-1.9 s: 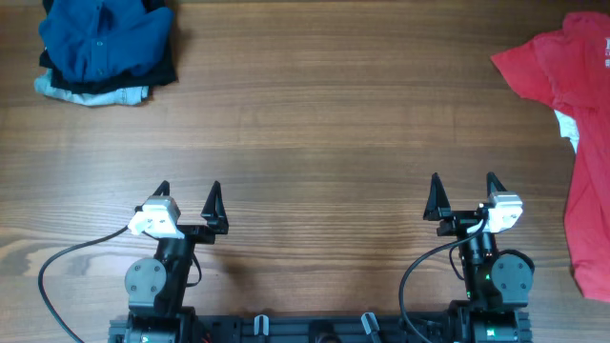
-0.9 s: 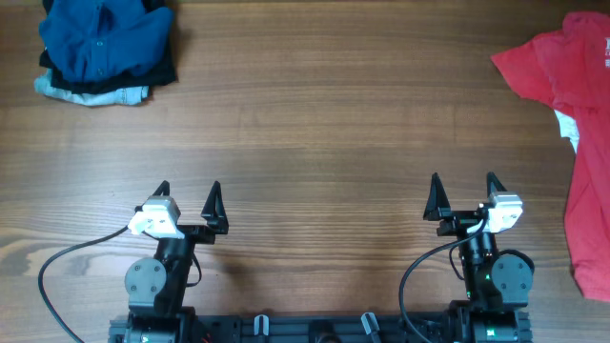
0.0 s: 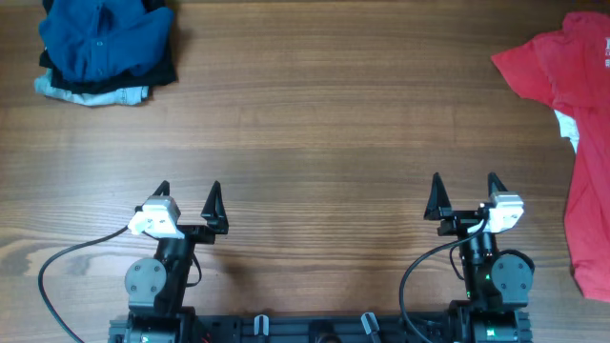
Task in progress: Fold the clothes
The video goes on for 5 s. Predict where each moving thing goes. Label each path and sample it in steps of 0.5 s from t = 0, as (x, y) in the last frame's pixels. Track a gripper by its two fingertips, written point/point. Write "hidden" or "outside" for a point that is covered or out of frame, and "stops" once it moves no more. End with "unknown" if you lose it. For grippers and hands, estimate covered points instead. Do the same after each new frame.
robot's right gripper: (437, 175)/(487, 174) (431, 178)/(468, 163) (432, 81)/(479, 85) (426, 83)/(472, 87) (423, 92)/(468, 97) (438, 85)/(487, 94) (497, 54)/(550, 65) (541, 83)/(582, 88) (553, 62)/(596, 68) (550, 84)/(583, 90) (557, 93)/(569, 95)

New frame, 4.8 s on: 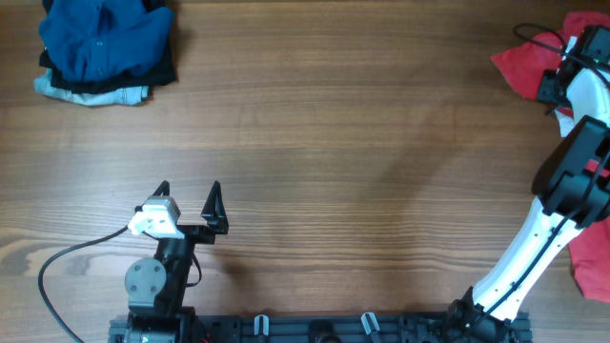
red t-shirt: (587, 133) (587, 133) (508, 125) (390, 118) (388, 118) (388, 118) (388, 118) (388, 118) (390, 122) (392, 131) (393, 136)
robot's right gripper: (551, 92)/(570, 95) (563, 91)/(564, 91) (366, 43)/(366, 43) (251, 97)/(293, 84) (436, 172)/(487, 202) (399, 196)/(432, 218) (420, 196)/(447, 219) (424, 199)/(450, 220) (451, 219)/(452, 219) (462, 214)/(492, 257) (435, 210)/(467, 252)

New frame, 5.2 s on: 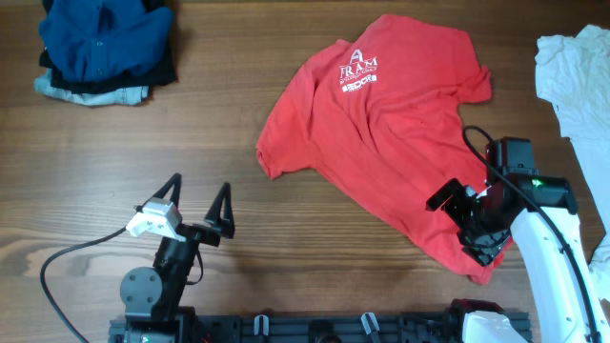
red t-shirt: (393, 136) (393, 136) (393, 136) (393, 136) (392, 136) (391, 137) (291, 165) stops
robot's left gripper: (181, 176)/(228, 186) (223, 125)/(266, 165) (237, 131)/(287, 136) (243, 157)/(284, 146) (247, 159)/(281, 149) (247, 152)/(247, 152) (120, 213)/(122, 207) (122, 220)/(141, 177) (167, 210)/(198, 174) (174, 205)/(205, 170) (174, 206)/(205, 171)
robot's right gripper: (429, 208)/(462, 247) (426, 207)/(461, 244) (422, 207)/(457, 243) (422, 210)/(457, 246) (421, 215)/(458, 249) (421, 217)/(458, 251) (426, 205)/(445, 223) (412, 201)/(421, 209) (470, 154)/(471, 155) (396, 185)/(398, 186) (414, 196)/(415, 196)

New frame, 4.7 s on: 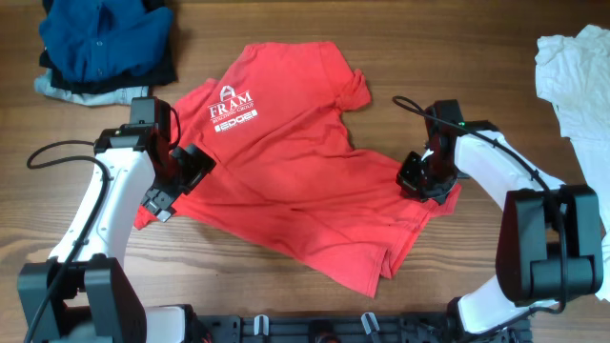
red t-shirt: (290, 167) (290, 165) (310, 161) (315, 160) (315, 160) (313, 160) (307, 162) (299, 156) (286, 159) (288, 171) (310, 107)
robot's left gripper: (174, 206)/(205, 171) (174, 206)/(205, 171) (176, 204)/(208, 169) (145, 214)/(179, 182) (172, 212)/(186, 201) (167, 198)/(168, 198) (155, 202)/(155, 201) (156, 201)/(156, 201) (154, 192)/(154, 192) (114, 193)/(114, 193) outside
robot's right gripper: (402, 194)/(404, 195) (415, 195)/(415, 195) (509, 117)/(509, 117) (381, 116)/(410, 127) (380, 172)/(431, 184) (378, 228)/(421, 251) (385, 268)/(420, 294) (401, 276)/(401, 276) (438, 169)/(439, 169) (476, 122)/(477, 122) outside

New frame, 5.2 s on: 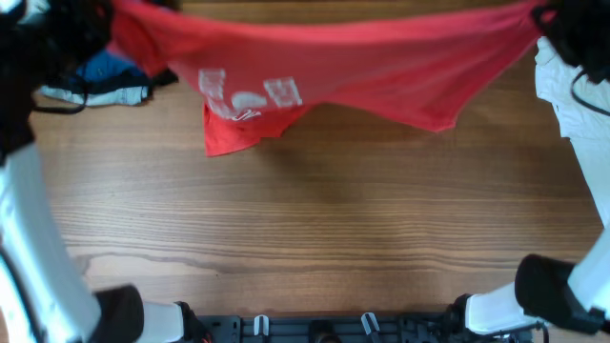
red t-shirt: (319, 69) (322, 96) (329, 70) (307, 97) (302, 121) (301, 143) stops
robot's left gripper: (118, 8)/(118, 8) (133, 104)/(133, 104) outside (193, 137)/(193, 137) (212, 196)/(213, 196) (179, 251)/(212, 235) (169, 240)/(215, 217) (192, 261)/(224, 234) (183, 271)/(213, 241) (196, 266)/(202, 259) (197, 261)/(201, 257)
robot's right gripper: (532, 10)/(533, 11) (537, 54)/(537, 54) outside (448, 129)/(448, 130) (472, 168)/(472, 168) (463, 205)/(474, 214) (439, 187)/(478, 217) (435, 183)/(473, 212) (428, 196)/(465, 226) (434, 219)/(458, 243) (436, 235)/(456, 258)

